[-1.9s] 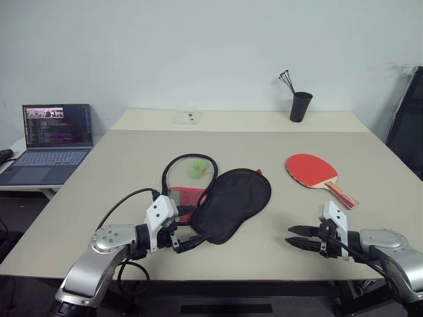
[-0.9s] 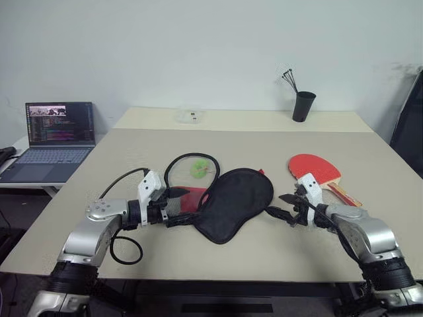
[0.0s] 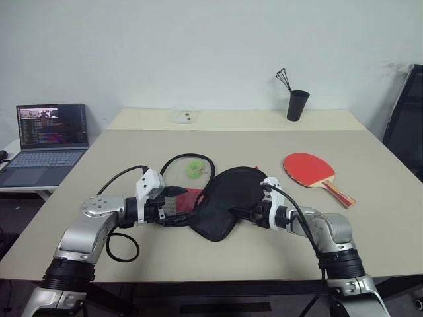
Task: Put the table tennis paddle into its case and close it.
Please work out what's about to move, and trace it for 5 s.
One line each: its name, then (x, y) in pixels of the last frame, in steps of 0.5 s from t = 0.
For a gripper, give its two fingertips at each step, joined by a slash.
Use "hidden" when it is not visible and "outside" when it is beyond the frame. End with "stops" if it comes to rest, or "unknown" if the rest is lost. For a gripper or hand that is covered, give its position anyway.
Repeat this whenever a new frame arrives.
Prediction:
red table tennis paddle: (313, 174) (313, 174) (313, 174) (313, 174) (313, 174) (313, 174) (310, 172) (308, 171) (316, 170) (296, 153) (263, 166)
red and black paddle case: (213, 197) (213, 193) (224, 190) (232, 187) (236, 188) (237, 189) (235, 189) (235, 189) (236, 189) (231, 189) (229, 189)
green plush zipper charm: (195, 169) (195, 169) (199, 169) (203, 169) (205, 169) (205, 169) (202, 170) (201, 170) (204, 170) (201, 170) (200, 170)
left gripper: (188, 191)/(198, 213) (188, 186)/(200, 209) (198, 178)/(208, 202) (206, 175)/(215, 200) (211, 176)/(219, 201) (216, 178)/(224, 203) (221, 177)/(228, 203) (222, 179)/(228, 205) (217, 184)/(224, 210) (210, 188)/(218, 214) (206, 187)/(213, 213)
right gripper: (239, 211)/(228, 210) (247, 199)/(243, 197) (260, 193)/(257, 192) (271, 189)/(268, 188) (284, 176)/(273, 180) (314, 165)/(298, 176) (324, 166)/(308, 184) (323, 167)/(312, 186) (326, 168)/(321, 184) (307, 168)/(298, 173) (273, 180)/(263, 185)

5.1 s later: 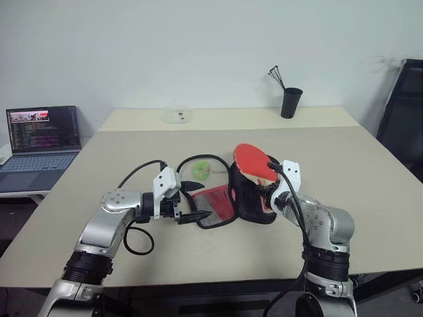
red table tennis paddle: (256, 170) (257, 174) (256, 177) (255, 180) (255, 180) (255, 180) (255, 180) (255, 180) (256, 180) (260, 180) (261, 180)
left gripper: (205, 186)/(212, 213) (204, 190)/(211, 215) (202, 190)/(211, 216) (200, 190)/(209, 216) (199, 191)/(208, 216) (198, 192)/(207, 217) (198, 192)/(207, 217) (194, 191)/(204, 216) (188, 191)/(197, 211) (190, 193)/(194, 200) (200, 186)/(204, 190)
right gripper: (266, 184)/(256, 188) (266, 188)/(257, 192) (265, 185)/(251, 189) (262, 182)/(243, 187) (260, 178)/(239, 189) (260, 179)/(240, 191) (262, 182)/(249, 195) (265, 182)/(248, 195) (266, 178)/(246, 192) (264, 176)/(249, 195) (264, 176)/(251, 197)

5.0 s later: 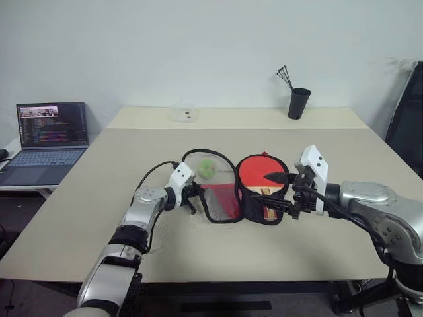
red table tennis paddle: (261, 180) (261, 180) (258, 180) (258, 180) (256, 180) (250, 182) (245, 186) (238, 201) (241, 216) stops
red and black paddle case: (237, 188) (260, 185) (257, 187) (257, 187) (255, 186) (250, 187) (246, 191) (239, 206) (242, 224) stops
green plush zipper charm: (206, 169) hidden hidden (203, 170) (201, 170) (198, 171) (196, 171) (197, 173) (205, 180) stops
left gripper: (200, 186)/(204, 190) (260, 158)/(262, 160) (241, 168)/(243, 170) (217, 173)/(219, 175) (215, 178)/(216, 180) (212, 189)/(213, 192) (198, 219)/(199, 221) (194, 241)/(195, 244) (194, 247)/(195, 250) (196, 244)/(197, 247) (192, 224)/(195, 228)
right gripper: (264, 176)/(251, 197) (293, 180)/(278, 194) (305, 181)/(286, 190) (289, 186)/(270, 189) (278, 192)/(263, 193) (263, 197)/(256, 194) (257, 202)/(252, 200) (248, 219)/(244, 217) (251, 237)/(247, 235) (256, 236)/(250, 236) (258, 215)/(247, 221)

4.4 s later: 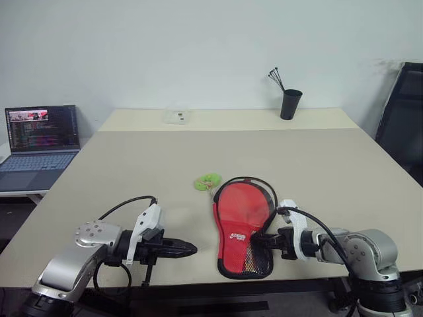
green plush zipper charm: (208, 182) (208, 182) (208, 182) (209, 182) (209, 181) (210, 181) (212, 181) (213, 180) (217, 178) hidden hidden
left gripper: (196, 248)/(198, 250) (192, 228)/(196, 232) (189, 208)/(194, 213) (184, 185)/(196, 193) (191, 172)/(209, 178) (199, 178)/(213, 183) (208, 180)/(214, 183) (211, 179)/(214, 181) (220, 176)/(223, 178) (236, 174)/(238, 176) (252, 174)/(254, 177)
right gripper: (255, 240)/(251, 238) (257, 219)/(248, 224) (259, 198)/(245, 209) (258, 186)/(241, 201) (244, 190)/(227, 207) (242, 193)/(224, 209) (239, 197)/(221, 213) (240, 200)/(223, 215) (241, 204)/(224, 218) (243, 211)/(225, 225) (243, 217)/(224, 229)

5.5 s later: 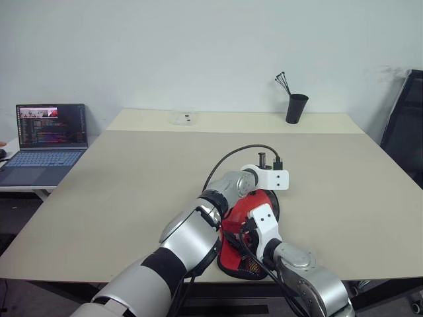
red table tennis paddle: (247, 221) (242, 221) (241, 221) (241, 221) (241, 221) (239, 221) (234, 223) (232, 225) (230, 228) stops
red and black paddle case: (247, 228) (242, 228) (241, 228) (241, 228) (241, 228) (239, 228) (234, 231) (232, 233) (230, 235) stops
green plush zipper charm: hidden (256, 172) (256, 174) (255, 172) (255, 172) (253, 172) (250, 173) (246, 176) (243, 179) stops
left gripper: (266, 176)/(268, 179) (263, 168)/(271, 176) (253, 155)/(266, 160) (217, 159)/(225, 169) (204, 176)/(212, 187) (201, 185)/(208, 198) (205, 189)/(210, 203) (210, 192)/(216, 206) (216, 195)/(221, 209) (223, 198)/(229, 212) (226, 200)/(232, 214)
right gripper: (242, 221)/(223, 232) (238, 221)/(220, 232) (240, 218)/(220, 233) (253, 192)/(235, 205) (263, 188)/(246, 195) (264, 190)/(252, 189) (261, 190)/(252, 188) (263, 183)/(251, 184) (265, 176)/(251, 181) (261, 167)/(246, 173) (254, 169)/(244, 177)

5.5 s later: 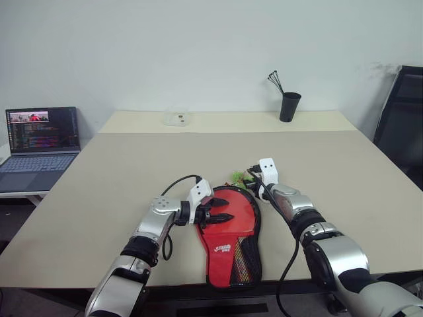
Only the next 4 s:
red table tennis paddle: (231, 228) (234, 229) (237, 229) (239, 230) (241, 238) (239, 240) (232, 238) stops
red and black paddle case: (231, 236) (233, 236) (236, 236) (239, 237) (240, 246) (238, 247) (231, 246) stops
green plush zipper charm: (243, 180) (258, 176) (284, 198) (295, 246) (292, 278) (287, 286) (270, 294) stops
left gripper: (229, 202)/(235, 217) (235, 204)/(239, 218) (239, 206)/(244, 220) (244, 207)/(249, 220) (250, 208)/(254, 223) (249, 207)/(253, 222) (235, 197)/(241, 211) (200, 192)/(206, 204) (198, 193)/(205, 205)
right gripper: (248, 171)/(243, 181) (263, 174)/(261, 180) (288, 197)/(290, 204) (302, 244)/(299, 249) (299, 275)/(295, 281) (298, 253)/(294, 262) (296, 195)/(290, 204) (268, 189)/(255, 197) (262, 196)/(250, 203)

